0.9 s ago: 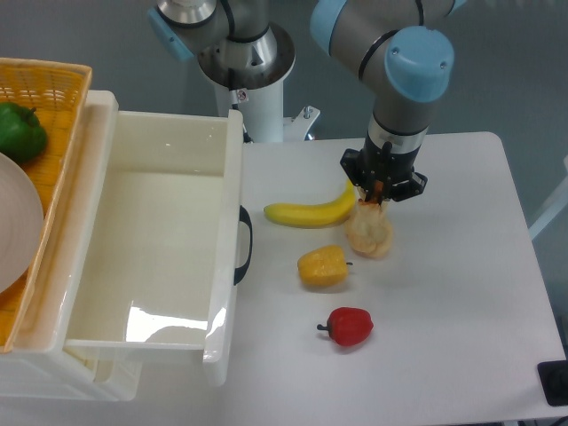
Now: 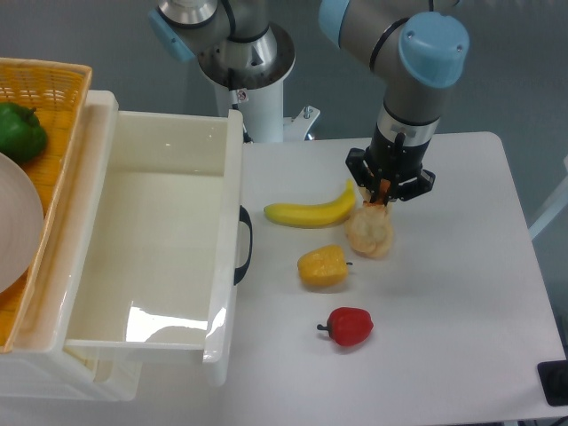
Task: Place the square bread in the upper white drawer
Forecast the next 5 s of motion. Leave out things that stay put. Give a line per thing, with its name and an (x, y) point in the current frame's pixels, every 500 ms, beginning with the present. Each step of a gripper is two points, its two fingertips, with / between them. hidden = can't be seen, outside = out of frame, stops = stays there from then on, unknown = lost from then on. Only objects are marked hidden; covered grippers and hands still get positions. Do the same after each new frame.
square bread piece: (374, 199) (369, 202) (362, 199) (346, 188) (308, 183) (245, 196) (205, 206) (184, 213) (182, 221) (180, 228) (177, 233)
gripper: (387, 206)/(380, 204) (379, 210)/(372, 208) (382, 211)/(374, 210) (362, 194)/(352, 193) (327, 185)/(317, 184) (255, 201)/(243, 199) (211, 217)/(196, 214) (199, 221)/(174, 214) (183, 236)/(145, 224) (191, 238)/(136, 220) (189, 241)/(126, 219)

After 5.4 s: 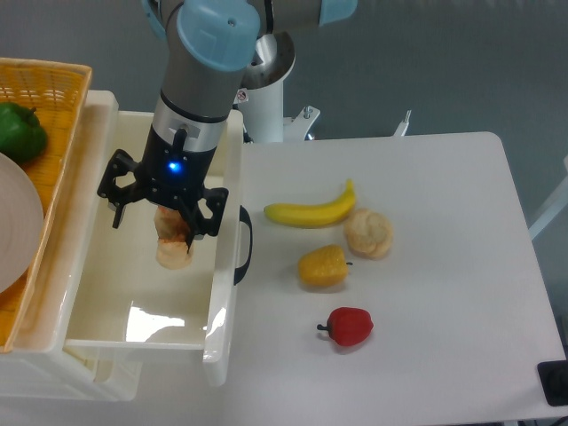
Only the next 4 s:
square bread piece: (173, 237) (175, 240) (177, 241) (182, 241) (189, 242) (194, 242) (196, 267) (196, 298) (196, 319)
gripper: (186, 245)/(123, 223) (188, 249)/(126, 227) (190, 250)/(127, 228) (196, 249)/(133, 228) (203, 249)/(141, 229) (211, 247)/(149, 228) (210, 245)/(147, 226) (233, 244)/(170, 224) (306, 231)/(241, 217)

